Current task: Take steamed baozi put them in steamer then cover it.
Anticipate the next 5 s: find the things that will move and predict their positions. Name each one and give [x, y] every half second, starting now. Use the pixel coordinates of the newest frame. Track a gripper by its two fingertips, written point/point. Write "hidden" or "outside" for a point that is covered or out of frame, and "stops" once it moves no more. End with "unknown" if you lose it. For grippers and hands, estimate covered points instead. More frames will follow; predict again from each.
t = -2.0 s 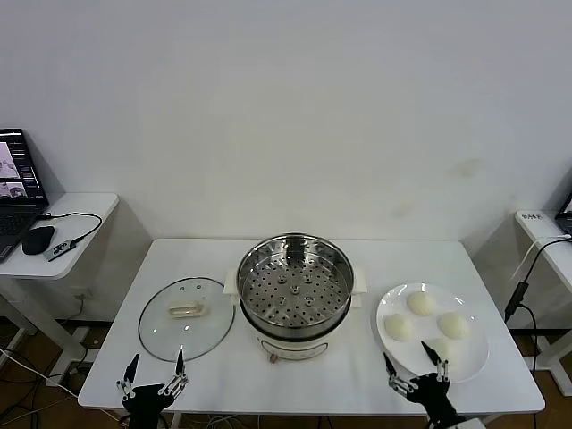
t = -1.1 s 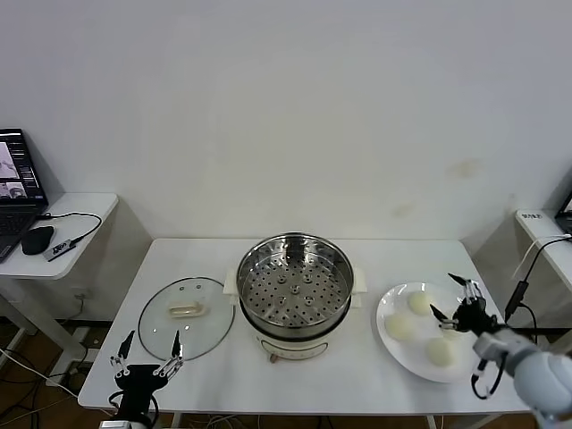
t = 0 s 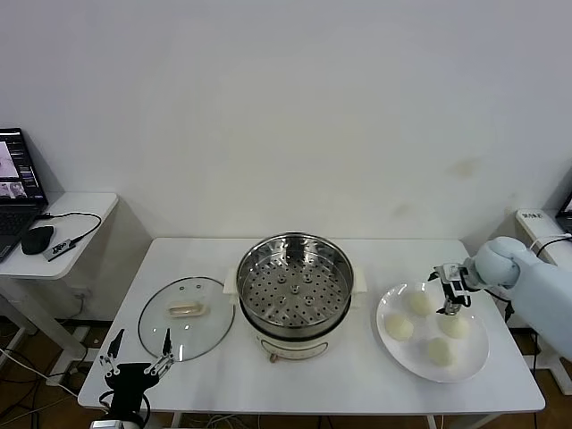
white baozi: [421, 303] [421, 303] [424, 291] [426, 280] [399, 259] [339, 241] [310, 240] [302, 248] [293, 257] [290, 261] [290, 261]
robot's left gripper: [118, 309]/[164, 308] [117, 307]/[164, 307] [117, 307]/[164, 307] [117, 305]/[164, 305] [120, 298]/[167, 299] [112, 299]/[160, 299] [104, 298]/[154, 297] [106, 297]/[155, 296] [107, 296]/[156, 295] [107, 293]/[157, 293] [113, 292]/[162, 293]
robot's right gripper: [427, 271]/[435, 302] [420, 279]/[428, 308] [419, 283]/[424, 303] [424, 271]/[429, 291] [398, 219]/[403, 240] [327, 209]/[337, 230] [286, 231]/[303, 246] [281, 246]/[300, 256] [277, 246]/[303, 258] [293, 225]/[320, 245] [368, 229]/[386, 261]

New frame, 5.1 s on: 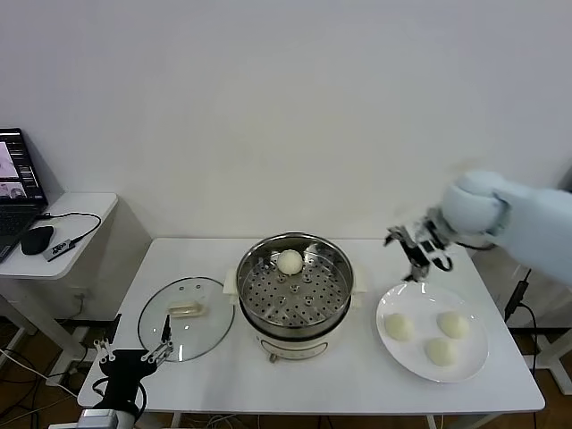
white baozi: [399, 326] [399, 326] [399, 326] [399, 326] [405, 320] [414, 315] [416, 303] [411, 284] [378, 250] [325, 249] [297, 264]
robot's right gripper: [387, 241]/[403, 275] [412, 282]/[425, 317] [406, 297]/[417, 330] [393, 302]/[403, 333] [394, 303]/[402, 328] [406, 298]/[413, 321] [414, 287]/[421, 308] [401, 266]/[409, 287] [366, 233]/[375, 254] [313, 237]/[322, 257] [272, 256]/[280, 275]

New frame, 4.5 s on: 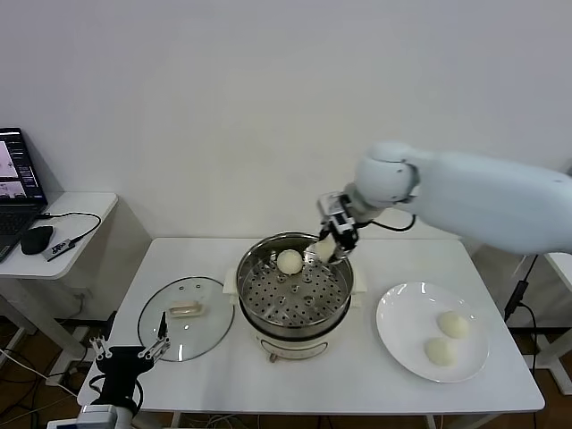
white baozi: [327, 248] [299, 263] [270, 279] [264, 282] stops
white baozi: [441, 351] [441, 351] [441, 351] [441, 351] [441, 351] [441, 351] [441, 351] [441, 351] [441, 351] [441, 348] [440, 337]
robot's left gripper: [111, 290]/[160, 291] [106, 289]/[155, 290] [107, 288]/[156, 289] [109, 288]/[158, 289] [112, 286]/[161, 288] [119, 286]/[167, 288] [126, 289]/[172, 292] [126, 297]/[171, 300] [124, 300]/[170, 303] stops
robot's right gripper: [317, 236]/[325, 256] [274, 255]/[282, 274] [257, 265]/[263, 284] [254, 264]/[262, 288] [269, 247]/[280, 279] [332, 241]/[347, 274] [403, 275]/[420, 310] [428, 303]/[445, 339] [433, 324]/[450, 359] [433, 327]/[446, 358] [435, 325]/[445, 348]

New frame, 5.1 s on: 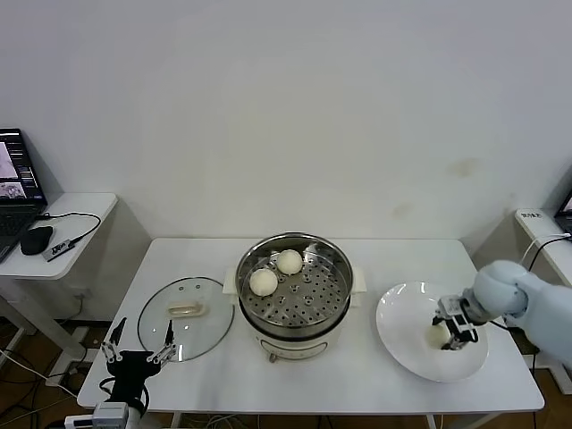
white baozi: [440, 335] [402, 275] [350, 245] [299, 274] [284, 294] [282, 304] stops
robot's left gripper: [121, 297]/[167, 300] [119, 295]/[165, 297] [112, 297]/[159, 298] [105, 296]/[154, 296] [105, 296]/[154, 296] [108, 295]/[156, 295] [112, 292]/[160, 294] [127, 290]/[173, 294] [133, 291]/[178, 296] [126, 294]/[172, 298] [125, 295]/[171, 298]
robot's right gripper: [433, 319]/[443, 342] [412, 255]/[419, 278] [344, 222]/[354, 245] [285, 259]/[302, 278] [271, 292]/[292, 306] [265, 290]/[297, 307] [309, 244]/[334, 272] [401, 250]/[415, 285] [456, 288]/[468, 323] [459, 301]/[469, 335] [454, 299]/[461, 330]

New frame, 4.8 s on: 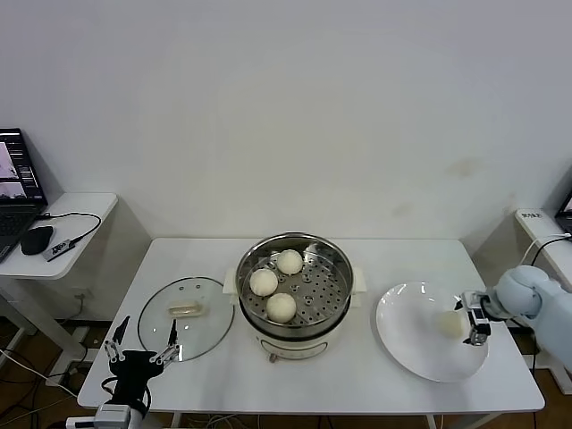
white baozi: [453, 324] [455, 317] [457, 310] [436, 267] [362, 246] [327, 266] [318, 281] stops
robot's left gripper: [125, 295]/[171, 299] [125, 295]/[171, 298] [125, 294]/[171, 297] [129, 289]/[175, 293] [126, 288]/[173, 291] [124, 285]/[170, 288] [122, 285]/[169, 287] [124, 285]/[171, 287] [127, 285]/[173, 288] [131, 286]/[176, 289] [132, 284]/[176, 290]
robot's right gripper: [456, 300]/[464, 333] [455, 301]/[461, 326] [457, 293]/[462, 314] [439, 251]/[443, 272] [368, 226]/[372, 249] [328, 249]/[331, 272] [321, 264]/[323, 286] [320, 260]/[322, 287] [316, 239]/[315, 273] [323, 204]/[307, 239] [387, 197]/[352, 217]

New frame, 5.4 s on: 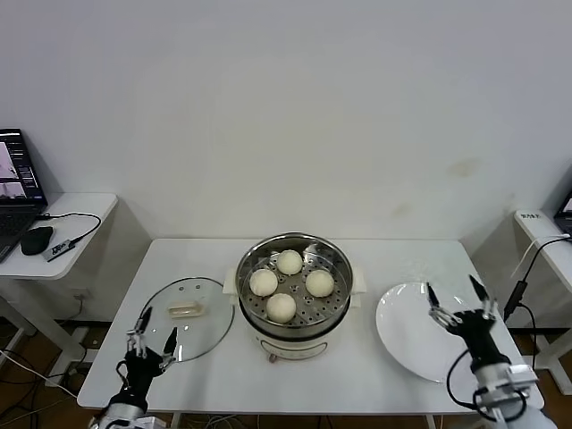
glass lid with cream handle: [186, 319] [186, 319] [186, 319] [185, 317] [174, 310] [152, 294] [158, 280] [212, 275] [265, 270] [291, 273] [294, 278]
robot's left gripper: [147, 287]/[175, 306] [174, 285]/[181, 308] [185, 267]/[187, 289] [186, 261]/[188, 278] [183, 266]/[184, 270] [153, 251]/[153, 253] [152, 222]/[153, 224] [224, 223]/[224, 225] [269, 218]/[269, 220] [292, 221]/[292, 223] [298, 225]/[298, 228]
robot's right gripper: [465, 257]/[424, 264] [507, 296]/[461, 297] [522, 314]/[474, 312] [521, 319]/[473, 316] [516, 319]/[469, 317] [509, 314]/[463, 313] [500, 313]/[454, 313] [485, 312]/[441, 315] [469, 315]/[427, 320] [461, 317]/[421, 322] [459, 317]/[418, 323]

